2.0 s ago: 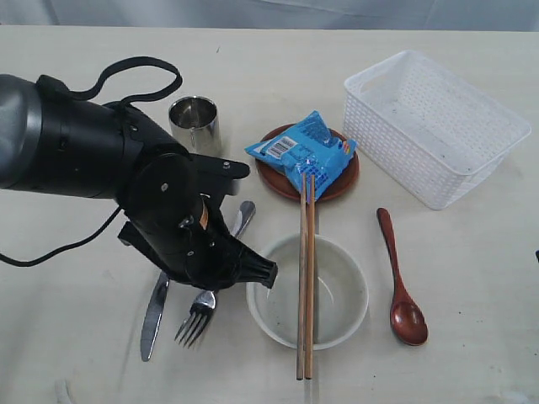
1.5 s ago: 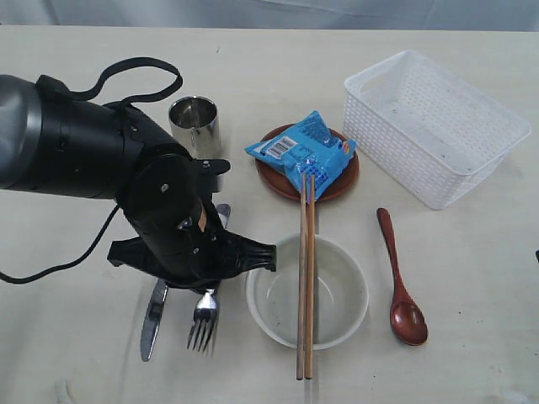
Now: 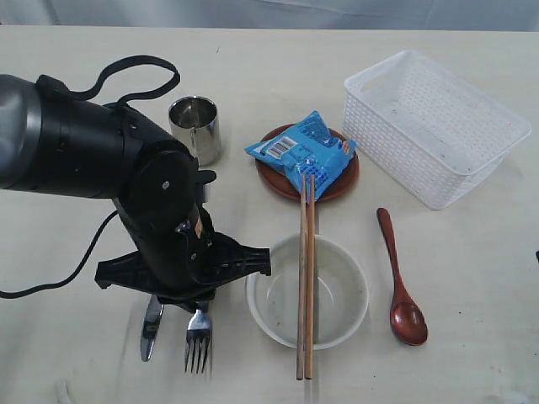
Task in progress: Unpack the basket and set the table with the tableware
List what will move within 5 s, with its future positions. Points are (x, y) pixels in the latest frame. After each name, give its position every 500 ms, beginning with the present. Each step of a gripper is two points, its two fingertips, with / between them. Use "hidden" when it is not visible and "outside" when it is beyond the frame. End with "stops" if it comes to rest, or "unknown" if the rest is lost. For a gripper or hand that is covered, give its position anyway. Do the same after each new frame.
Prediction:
robot's left gripper: (206, 310)/(210, 310) (204, 305)/(225, 304) (209, 284)/(232, 284) (209, 276)/(232, 276) (206, 178)/(207, 178) (115, 238)/(116, 238) (181, 258)/(185, 259) (199, 260)/(203, 261) (197, 248)/(201, 249) (162, 197)/(166, 199) (62, 147)/(65, 149)
robot's right gripper: outside outside outside outside outside (488, 210)/(489, 209) (523, 236)/(524, 236) (533, 245)/(534, 245) (533, 246)/(534, 246) (455, 231)/(456, 231) (403, 232)/(403, 231)

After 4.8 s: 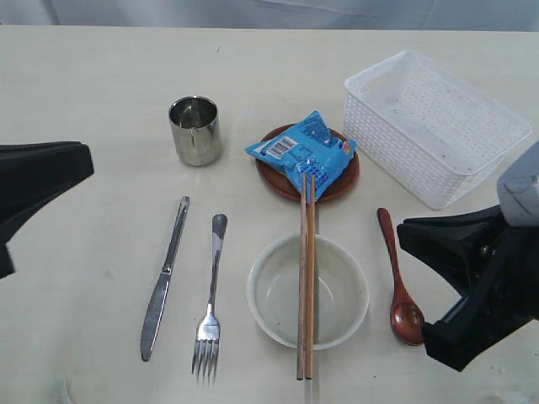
robot's left gripper: (90, 160)/(94, 162) (58, 146)/(61, 148) (58, 147)/(61, 149) (58, 147)/(61, 149) (58, 147)/(61, 149) (57, 147)/(60, 149) (57, 147)/(60, 149) (57, 147)/(60, 149) outside outside outside
robot's right gripper: (407, 232)/(407, 232) (402, 233)/(403, 233) (402, 233)/(403, 233) (467, 172)/(468, 172) outside outside outside outside stops

